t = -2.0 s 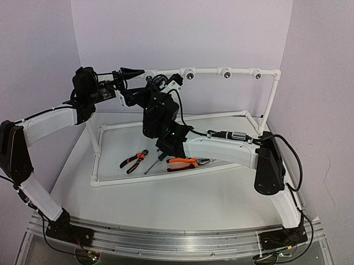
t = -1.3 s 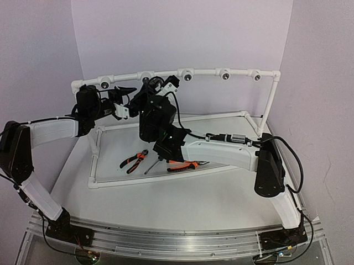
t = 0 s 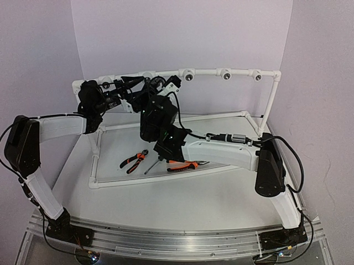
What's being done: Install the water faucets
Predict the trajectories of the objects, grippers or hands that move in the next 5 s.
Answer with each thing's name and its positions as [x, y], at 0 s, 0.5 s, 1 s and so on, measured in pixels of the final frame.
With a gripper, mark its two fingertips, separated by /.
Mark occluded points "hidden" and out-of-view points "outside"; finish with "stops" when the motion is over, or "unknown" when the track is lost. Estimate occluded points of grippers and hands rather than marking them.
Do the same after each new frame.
robot's left gripper: [143, 78]/[147, 90] [143, 81]/[146, 95] [142, 78]/[146, 93] [144, 80]/[147, 93] [145, 79]/[147, 91] [145, 80]/[147, 91] [142, 78]/[144, 91] [132, 82]/[135, 97] [101, 88]/[112, 109] [97, 121]/[110, 131] [97, 120]/[110, 130]
robot's right gripper: [147, 85]/[152, 90] [147, 87]/[151, 91] [148, 87]/[151, 92] [149, 88]/[151, 93] [147, 86]/[151, 94] [143, 87]/[149, 98] [140, 87]/[153, 102] [154, 102]/[172, 114] [169, 131]/[195, 112] [150, 113]/[148, 86] [148, 106]/[141, 87]

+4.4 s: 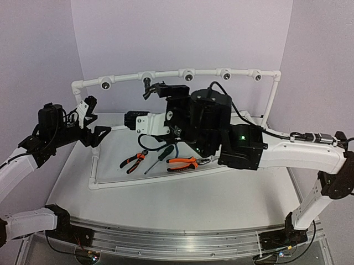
dark metal faucet with lever: [154, 88] [154, 88] [154, 88] [154, 88] [153, 89] [150, 91] [146, 93] [142, 94] [139, 92] stops
robot's left gripper: [97, 117]/[110, 128] [97, 120]/[110, 130] [97, 119]/[110, 129] [96, 118]/[110, 128] [96, 118]/[110, 129] [97, 120]/[110, 131] [97, 121]/[110, 132] [97, 122]/[111, 133] [97, 121]/[111, 133] [98, 123]/[111, 134] [98, 125]/[113, 138]
robot's right gripper: [154, 115]/[158, 86] [147, 106]/[140, 85] [147, 99]/[142, 85] [148, 95]/[146, 87] [146, 92]/[145, 87] [143, 90]/[145, 85] [142, 89]/[146, 87] [143, 87]/[148, 88] [145, 89]/[148, 92] [143, 87]/[149, 94] [139, 80]/[152, 93]

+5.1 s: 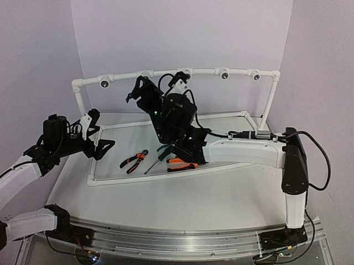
dark metal faucet with lever: [139, 91] [139, 91] [139, 91] [139, 91] [139, 91] [139, 91] [139, 91] [139, 90] [142, 85] [151, 83] [159, 84]
robot's left gripper: [99, 128]/[113, 141] [98, 130]/[113, 143] [81, 130]/[99, 134] [71, 120]/[86, 118] [77, 109]/[87, 111] [84, 109]/[86, 110] [84, 110]/[86, 111] [84, 110]/[86, 111] [84, 110]/[86, 111] [85, 110]/[88, 111] [89, 111]/[91, 112]
robot's right gripper: [139, 79]/[155, 92] [143, 97]/[170, 96] [141, 116]/[148, 86] [142, 112]/[150, 81] [143, 110]/[149, 80] [142, 108]/[141, 84] [144, 99]/[141, 83] [145, 89]/[145, 84] [144, 89]/[147, 84] [145, 87]/[150, 89] [151, 87]/[154, 91]

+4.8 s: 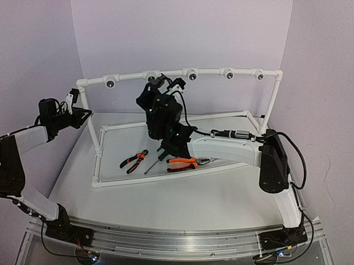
dark metal faucet with lever: [158, 83] [161, 84] [161, 84] [162, 84] [164, 81] [165, 84] [166, 92] [165, 95] [165, 99] [162, 100] [158, 99]
white pipe frame with sockets: [178, 121] [180, 122] [180, 122] [180, 122] [180, 124] [180, 126] [181, 128] stops
robot's left gripper: [87, 110]/[90, 111] [89, 111]/[92, 112] [89, 111]/[92, 112] [89, 111]/[92, 112] [86, 116]/[88, 117] [86, 119]/[89, 120] [87, 121]/[90, 122] stops
robot's right gripper: [149, 86]/[152, 90] [149, 85]/[155, 98] [159, 109]/[173, 121] [162, 128]/[175, 106] [164, 122]/[156, 97] [168, 107]/[160, 85] [161, 99]/[154, 83] [161, 94]/[158, 88] [158, 92]/[161, 86] [159, 91]/[165, 92] [162, 91]/[165, 95]

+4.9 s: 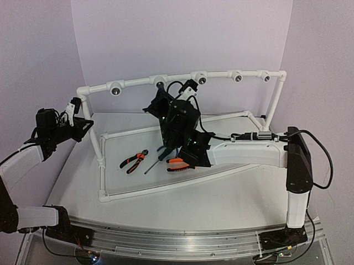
dark metal faucet with lever: [158, 99] [159, 97] [159, 97] [159, 97] [159, 97] [159, 97] [160, 97] [159, 96] [158, 94] [162, 90] [169, 89]
robot's right gripper: [161, 91]/[165, 94] [163, 91]/[165, 95] [163, 83]/[170, 104] [173, 89]/[199, 95] [159, 120]/[163, 91] [163, 118]/[156, 97] [164, 106]/[160, 93] [160, 99]/[158, 92] [158, 97]/[159, 91] [158, 92]/[164, 88] [164, 89]/[171, 92]

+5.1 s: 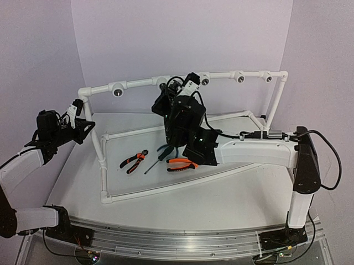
dark metal faucet with lever: [171, 89] [174, 92] [174, 93] [174, 93] [175, 95] [178, 97] [178, 97] [176, 96] [175, 101] [171, 104] [167, 105]
robot's left gripper: [91, 123]/[94, 125] [91, 123]/[94, 125] [91, 123]/[94, 125] [91, 124]/[94, 125] [91, 129]/[94, 131] stops
robot's right gripper: [166, 89]/[172, 93] [168, 89]/[172, 95] [158, 97]/[173, 108] [156, 147]/[174, 130] [169, 132]/[164, 111] [179, 116]/[167, 97] [173, 104]/[168, 95] [169, 99]/[166, 93] [168, 99]/[171, 94] [167, 98]/[173, 97] [167, 97]/[172, 99]

